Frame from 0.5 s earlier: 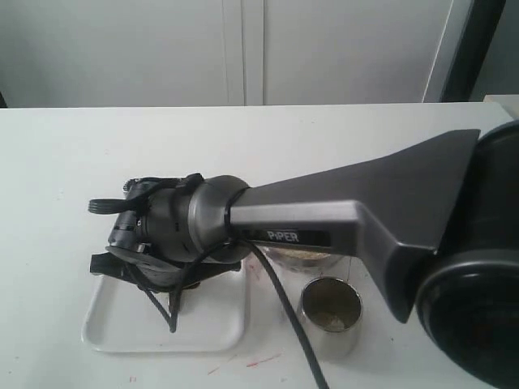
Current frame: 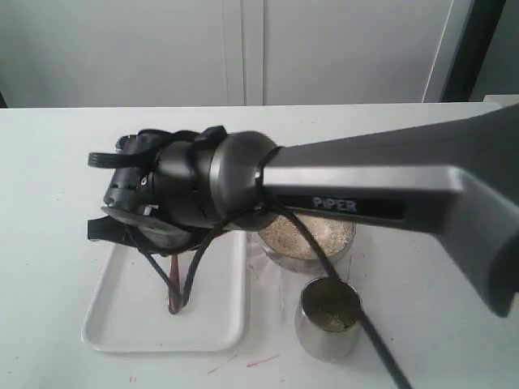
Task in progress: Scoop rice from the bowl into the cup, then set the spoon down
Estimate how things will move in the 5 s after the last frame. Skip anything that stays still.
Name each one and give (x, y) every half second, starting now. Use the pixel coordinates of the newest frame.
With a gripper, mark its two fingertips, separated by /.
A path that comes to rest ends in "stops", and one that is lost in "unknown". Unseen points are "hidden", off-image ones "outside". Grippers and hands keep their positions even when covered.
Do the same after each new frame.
robot's right gripper: (162, 242)/(189, 240) (234, 197)/(263, 182) (413, 209)/(449, 194) outside outside outside outside outside outside outside outside

